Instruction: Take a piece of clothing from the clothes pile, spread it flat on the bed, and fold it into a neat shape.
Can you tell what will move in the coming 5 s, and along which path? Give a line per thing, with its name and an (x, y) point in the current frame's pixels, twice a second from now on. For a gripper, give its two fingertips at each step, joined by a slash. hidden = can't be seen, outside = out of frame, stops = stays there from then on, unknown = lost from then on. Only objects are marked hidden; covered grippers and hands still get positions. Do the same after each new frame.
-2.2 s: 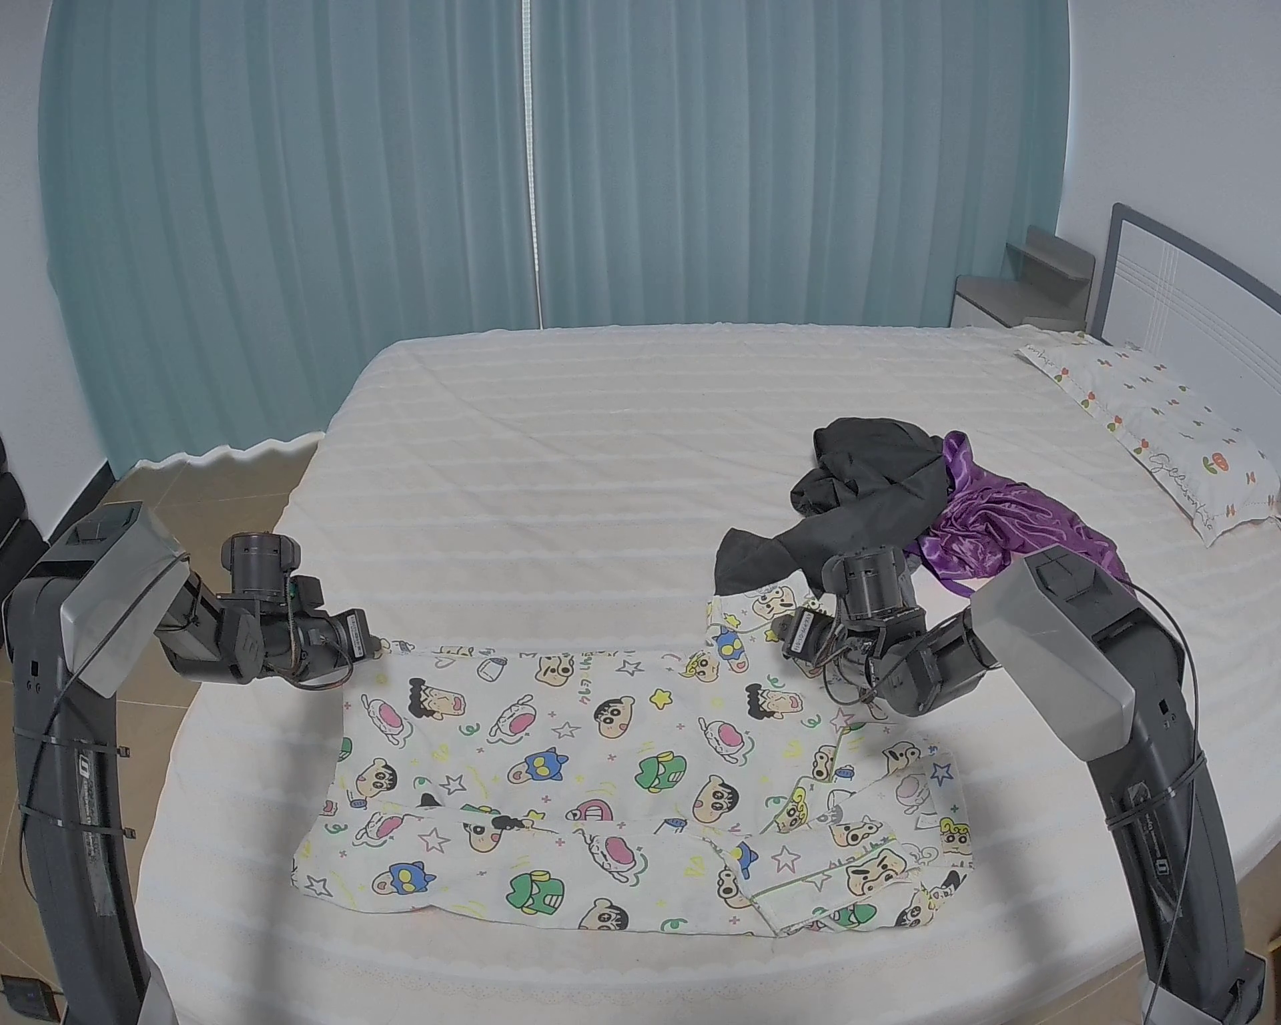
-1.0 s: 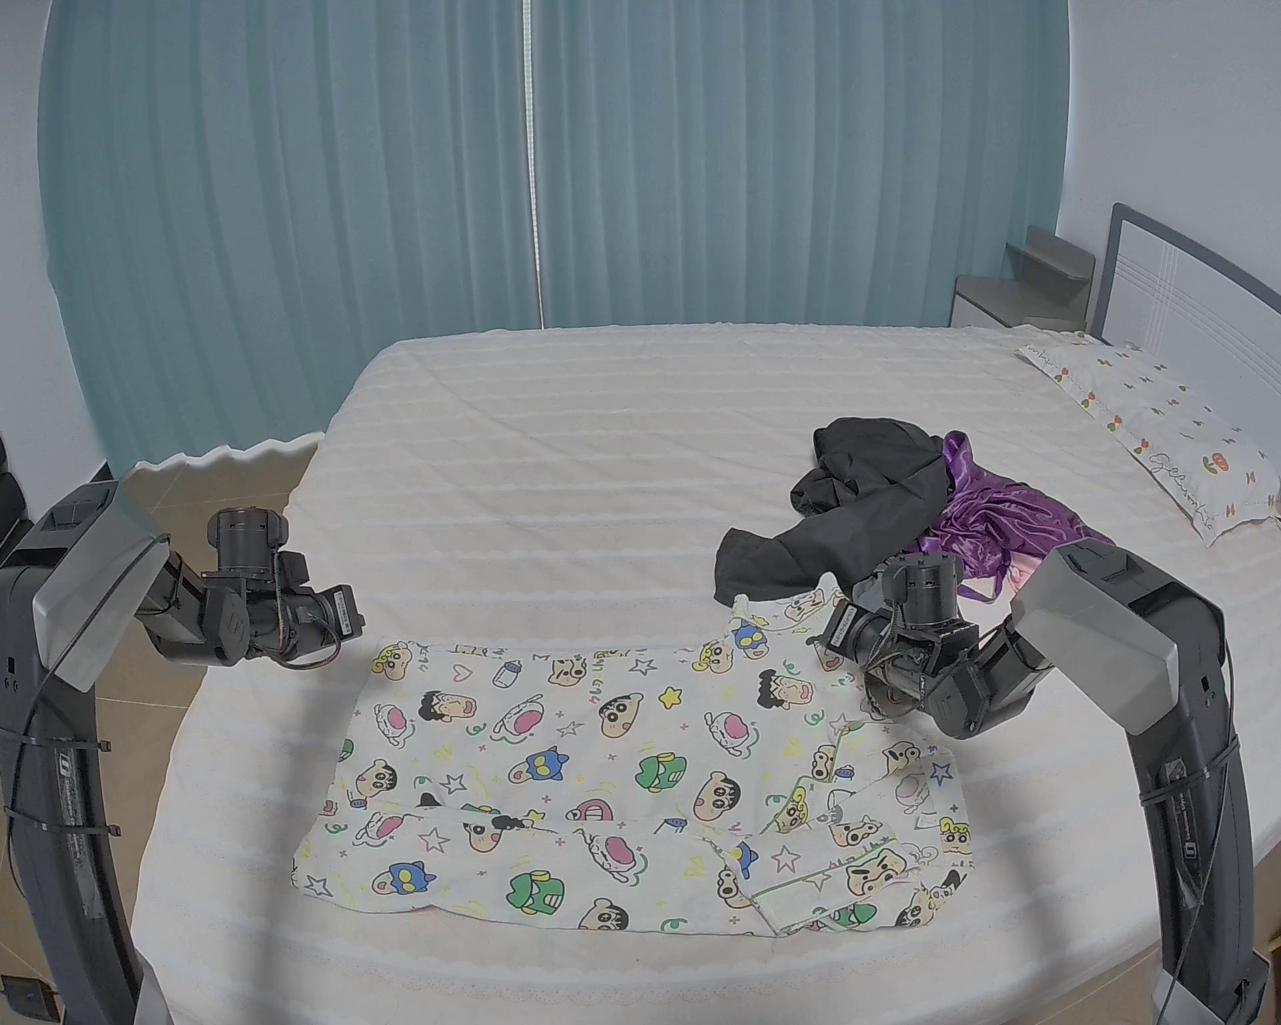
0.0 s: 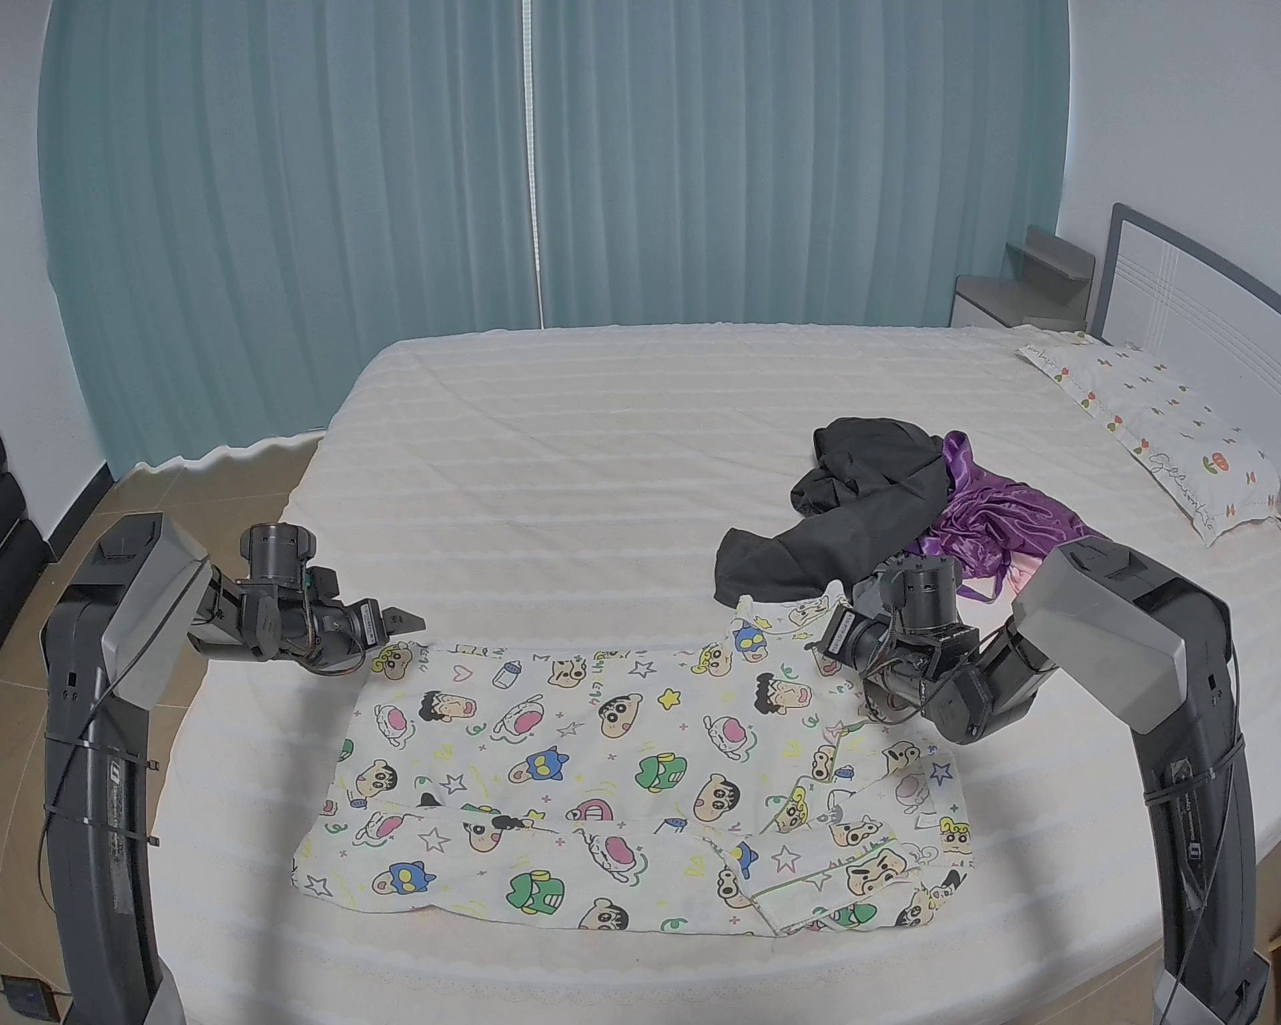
white cartoon-print shirt: (647, 781) (647, 781) (646, 781) (642, 781) (638, 781) (636, 783) (634, 784) (634, 787) (634, 787) (634, 789) (632, 802)
robot's left gripper: (364, 650)/(422, 629) (386, 659)/(436, 643) (401, 644)/(403, 643) (380, 623)/(382, 622) (354, 622)/(357, 621) (346, 630)/(348, 629) (339, 635)/(342, 634) (339, 641)/(341, 640) (338, 639)/(341, 638) (332, 642)/(335, 641) (327, 652)/(330, 651)
robot's right gripper: (833, 630)/(836, 631) (832, 631)/(835, 633) (834, 630)/(837, 631) (834, 617)/(837, 618) (841, 611)/(844, 612) (829, 628)/(832, 629) (836, 642)/(839, 644) (781, 645)/(845, 669) (807, 657)/(820, 661) (841, 654)/(843, 654) (860, 675)/(863, 675)

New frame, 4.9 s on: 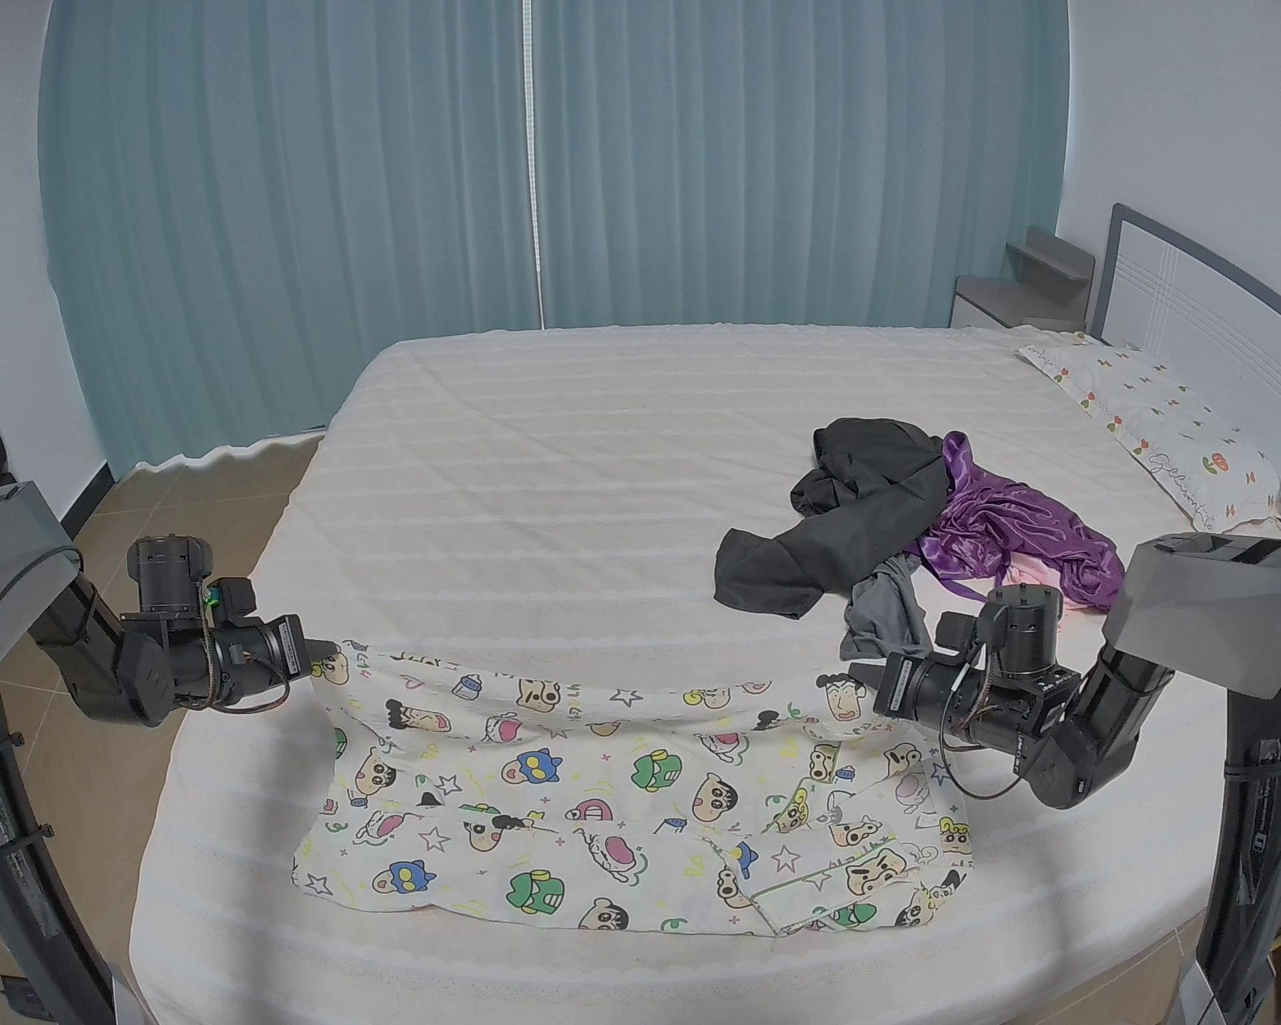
white cartoon-print shirt: (633, 799) (631, 817) (639, 828) stops
robot's left gripper: (329, 650)/(331, 649) (325, 687)/(327, 686) (320, 751)/(323, 750) (305, 780)/(357, 773) (281, 781)/(316, 733) (271, 735)/(279, 661) (276, 752)/(283, 678) stops
robot's right gripper: (856, 669)/(858, 669) (871, 727)/(874, 727) (872, 805)/(875, 804) (851, 826)/(902, 819) (890, 782)/(950, 784) (844, 726)/(902, 751) (839, 739)/(897, 765) (851, 726)/(908, 754) (877, 731)/(881, 732) (884, 693)/(886, 694) (867, 704)/(923, 727)

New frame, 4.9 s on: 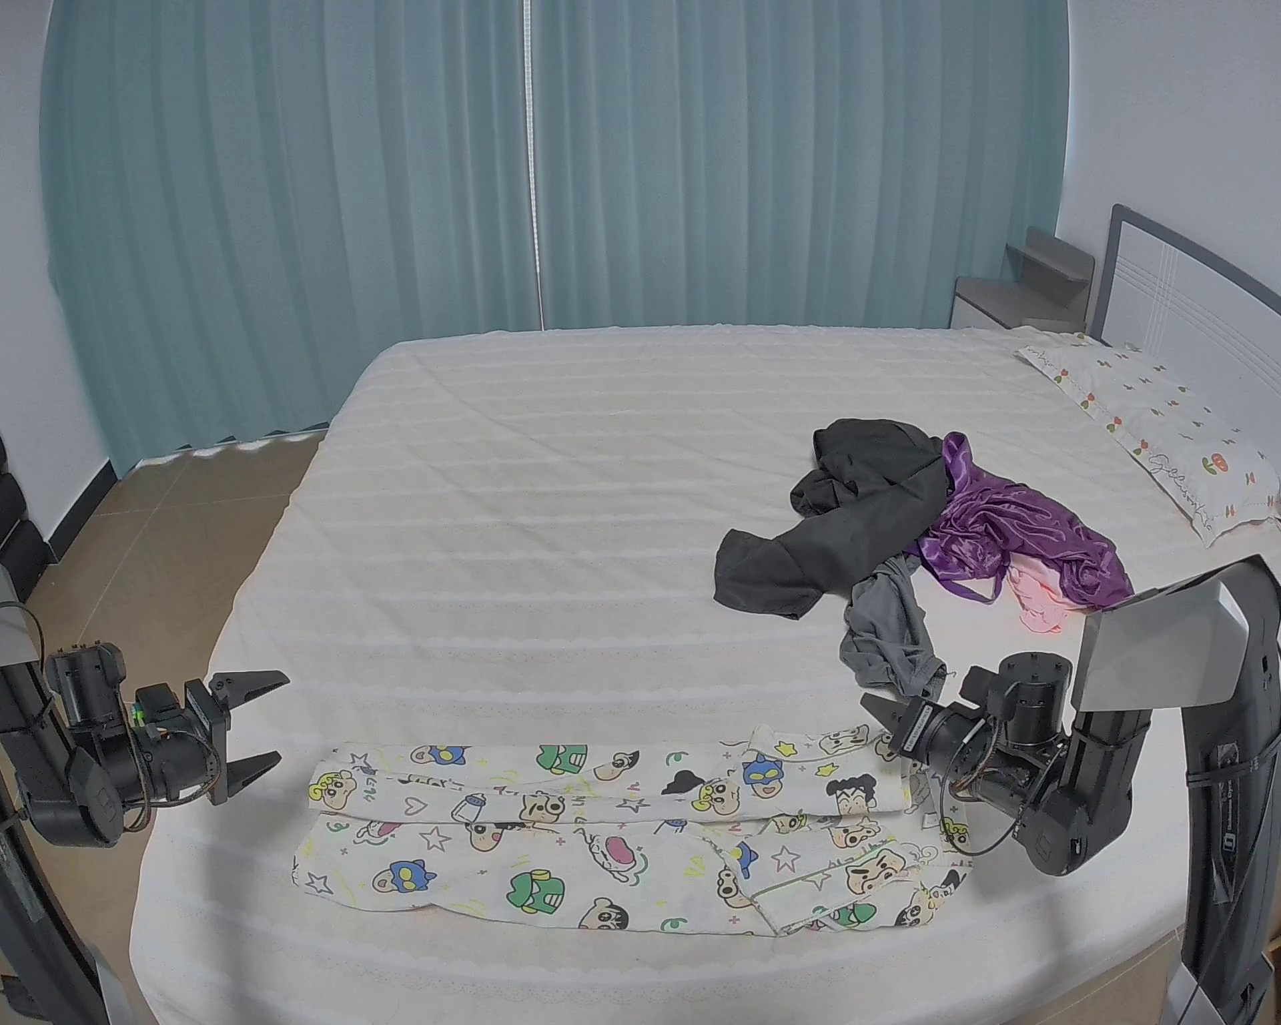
robot's left gripper: (277, 753)/(284, 680) (277, 753)/(285, 680) (277, 753)/(285, 680) (277, 753)/(285, 680) (277, 752)/(285, 679) (277, 753)/(285, 680) (277, 753)/(285, 680) (277, 753)/(285, 680) (277, 753)/(285, 680) (275, 749)/(287, 682) (278, 684)/(299, 623)
robot's right gripper: (866, 698)/(910, 716) (873, 794)/(934, 818) (857, 834)/(921, 853) (878, 841)/(896, 846) (883, 850)/(886, 850) (884, 854)/(887, 854) (881, 894)/(885, 893) (847, 897)/(929, 884) (820, 863)/(900, 854) (817, 853)/(889, 856) (858, 808)/(911, 841)

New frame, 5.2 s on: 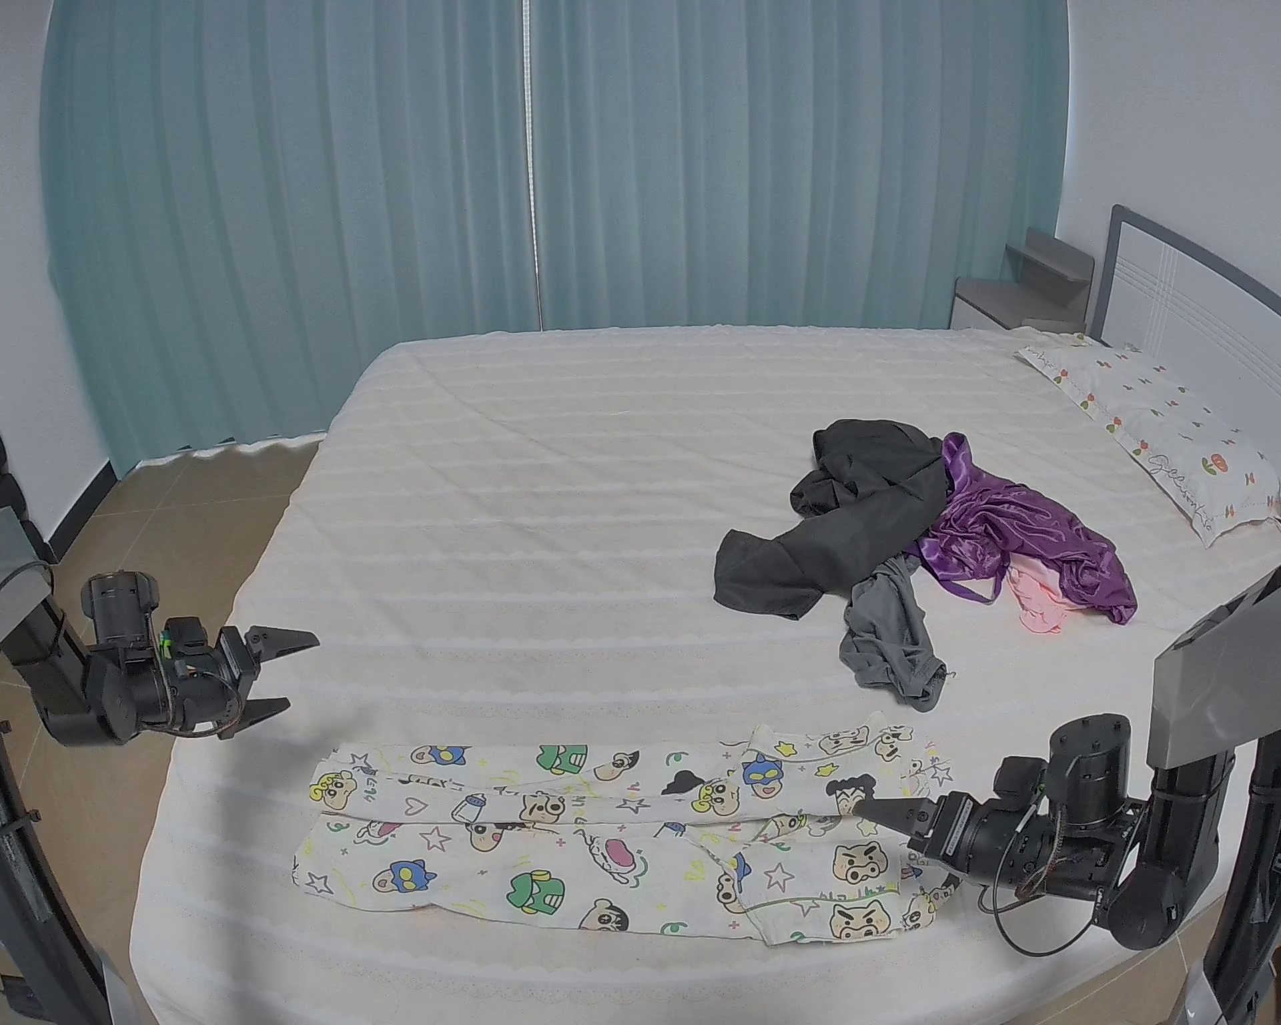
white cartoon-print shirt: (643, 833) (643, 833) (643, 833) (642, 833) (639, 831) (632, 823) (628, 815) stops
robot's left gripper: (290, 709)/(319, 651) (283, 757)/(333, 740) (316, 760)/(368, 749) (349, 767)/(357, 766) (343, 727)/(345, 727) (344, 665)/(347, 664) (349, 638)/(352, 637) (350, 645)/(352, 644) (346, 644)/(349, 643) (343, 637)/(346, 636) (342, 622)/(344, 621)
robot's right gripper: (860, 805)/(913, 839) (859, 811)/(911, 845) (857, 816)/(910, 849) (858, 815)/(911, 848) (856, 818)/(910, 850) (856, 820)/(910, 852) (858, 814)/(912, 847) (861, 779)/(913, 817) (832, 753)/(883, 790) (866, 760)/(868, 762) (870, 756)/(873, 759)

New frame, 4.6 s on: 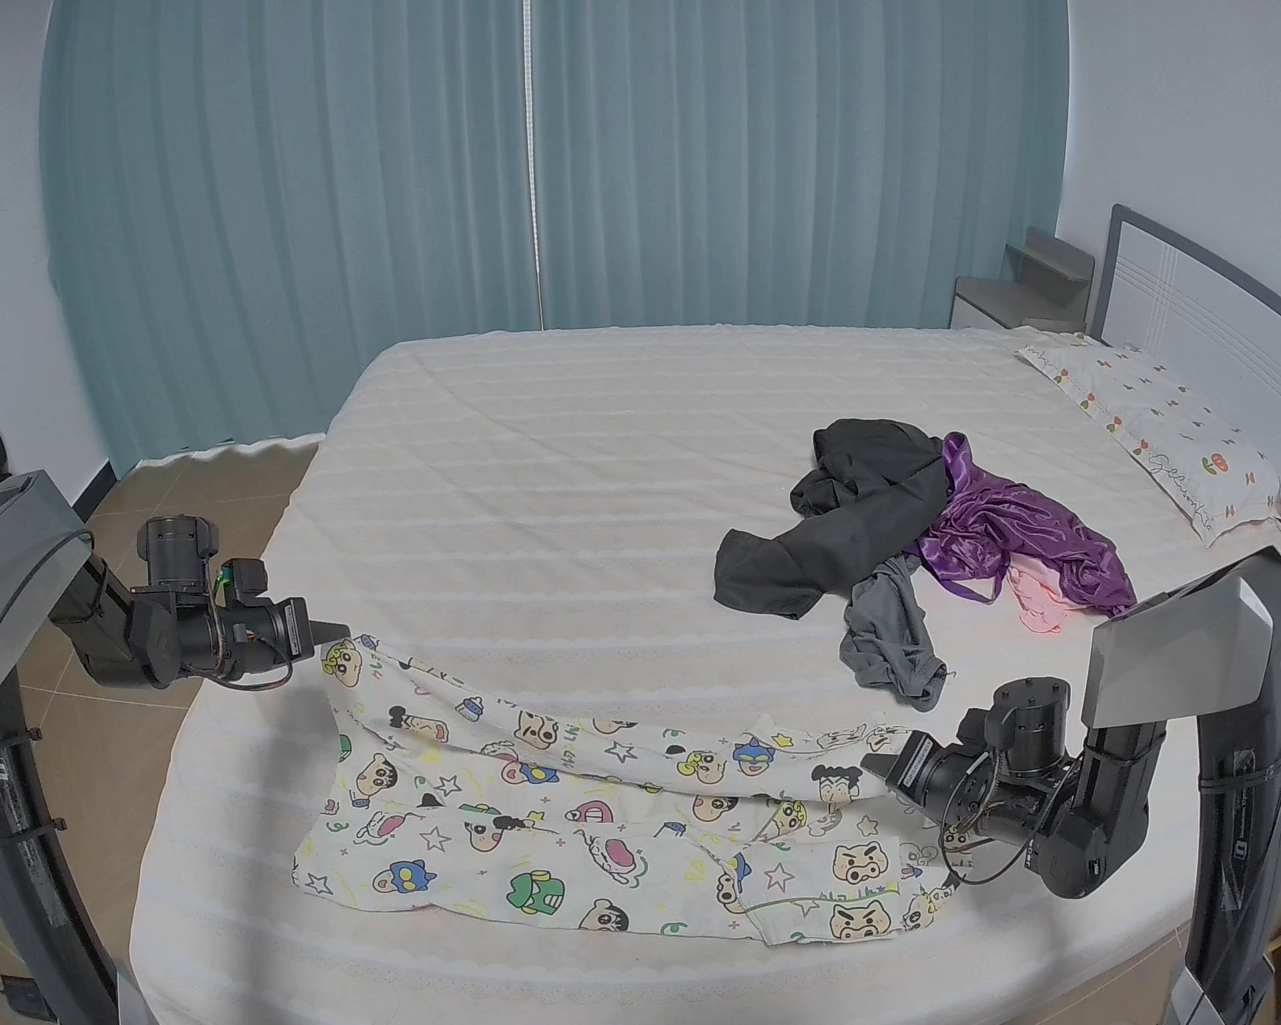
robot's left gripper: (342, 629)/(345, 628) (340, 628)/(342, 628) (320, 695)/(323, 695) (330, 771)/(333, 771) (329, 795)/(343, 797) (279, 794)/(332, 796) (284, 756)/(342, 739) (314, 793)/(382, 805) (343, 800)/(397, 812) (356, 795)/(361, 795) (316, 771)/(320, 771)
robot's right gripper: (867, 756)/(870, 759) (871, 758)/(874, 760) (879, 768)/(882, 770) (882, 795)/(885, 797) (882, 806)/(890, 811) (876, 802)/(931, 838) stops

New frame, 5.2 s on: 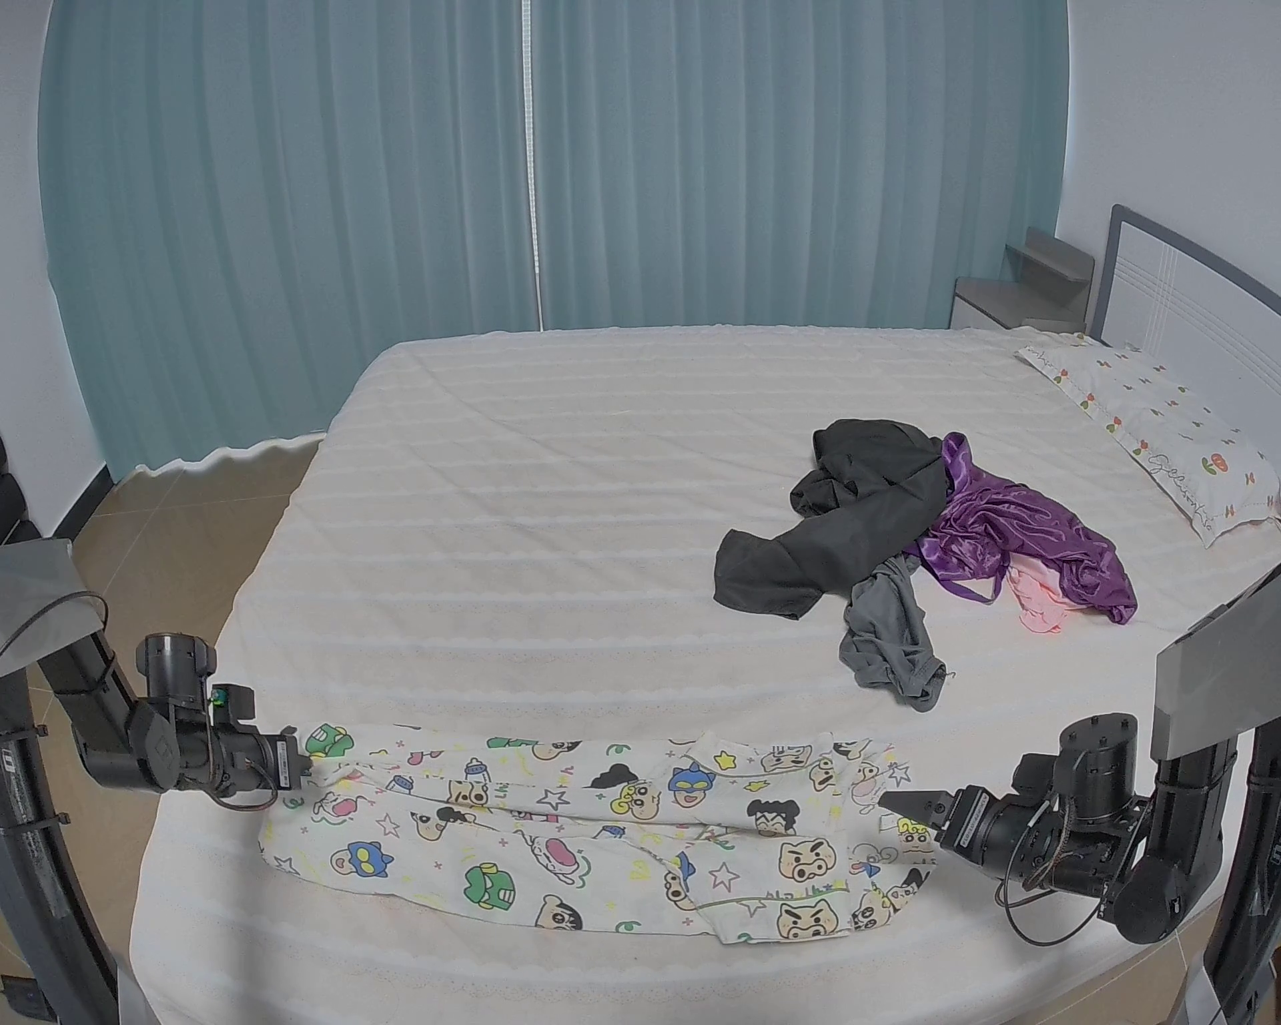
white cartoon-print shirt: (596, 829) (482, 806) (412, 792) (396, 789) (439, 797) (468, 810) (483, 814) (495, 815) (504, 803) (509, 788) (526, 783)
robot's left gripper: (295, 758)/(299, 758) (190, 700)/(193, 700) (113, 658)/(117, 657) (197, 667)/(202, 666) (332, 683)/(338, 682) (486, 727)/(492, 726) (575, 760)/(581, 759) (549, 795)/(657, 772) (533, 794)/(642, 753) (484, 793)/(576, 733) (422, 805)/(483, 731)

